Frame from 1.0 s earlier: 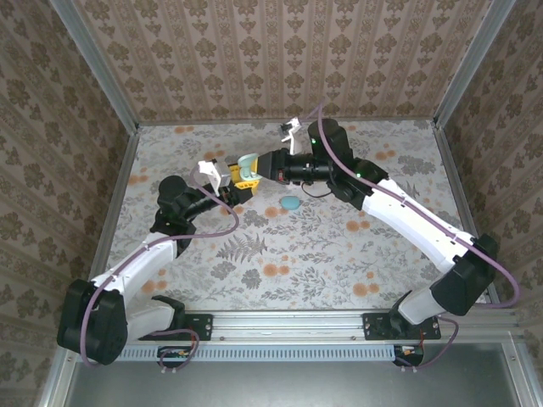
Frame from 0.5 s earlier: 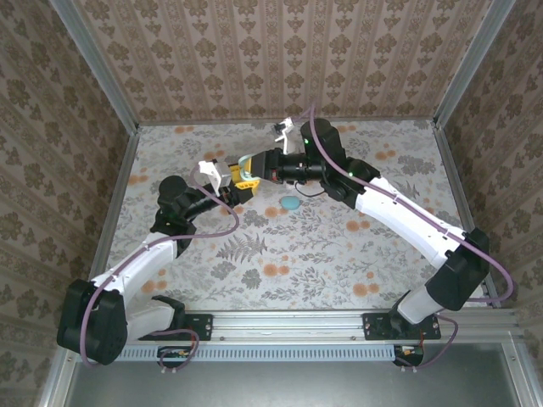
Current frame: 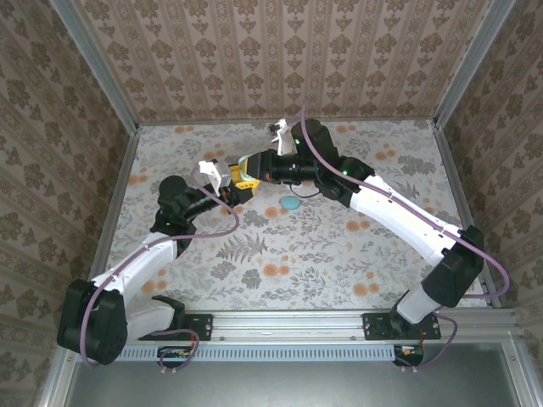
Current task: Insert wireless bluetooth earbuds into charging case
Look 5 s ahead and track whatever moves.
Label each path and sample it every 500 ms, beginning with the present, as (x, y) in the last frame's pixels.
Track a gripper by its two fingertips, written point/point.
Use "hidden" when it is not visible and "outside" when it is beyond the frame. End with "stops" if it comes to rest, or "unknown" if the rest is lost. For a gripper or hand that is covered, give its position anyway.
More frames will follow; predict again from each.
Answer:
mint green charging case: (249, 168) (250, 169) (250, 169) (249, 168) (251, 165) (271, 171) (284, 175) stops
mint green earbud: hidden hidden hidden hidden (256, 169) (276, 175) (288, 180) (289, 181) hidden hidden hidden
robot's left gripper: (253, 169)/(258, 178) (253, 170)/(258, 178) (253, 169)/(258, 178) (252, 169)/(258, 177) (253, 166)/(258, 174) (273, 172)/(277, 181) (286, 178)/(289, 188) (286, 176)/(289, 186) (285, 170)/(289, 180) stops
robot's right gripper: (242, 165)/(246, 166) (242, 165)/(248, 166) (242, 164)/(249, 165) (244, 163)/(252, 164) (268, 153)/(276, 155) (306, 148)/(317, 155) (289, 146)/(300, 154) (283, 158)/(294, 166) (282, 169)/(289, 177) (283, 167)/(286, 174) (283, 167)/(284, 172)

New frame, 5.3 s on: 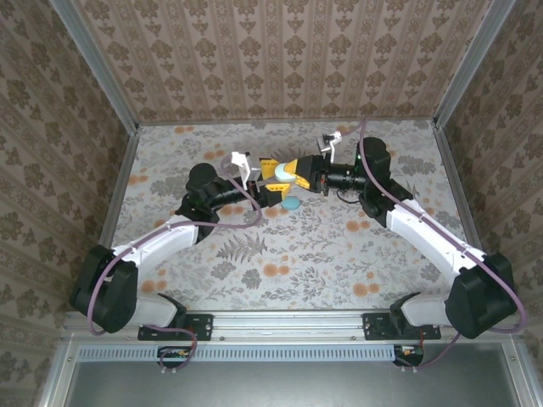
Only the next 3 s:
mint green charging case: (286, 173) (290, 198) (294, 223) (294, 231) stops
robot's left gripper: (284, 166)/(290, 183) (266, 165)/(278, 186) (250, 158)/(267, 177) (246, 158)/(264, 176) (243, 157)/(262, 173) (193, 165)/(223, 172) (157, 186)/(189, 184)
robot's right gripper: (287, 168)/(288, 172) (305, 176)/(308, 180) (291, 220)/(296, 224) (288, 226)/(297, 232) (305, 219)/(321, 224) (373, 192)/(403, 198) (365, 187)/(393, 187)

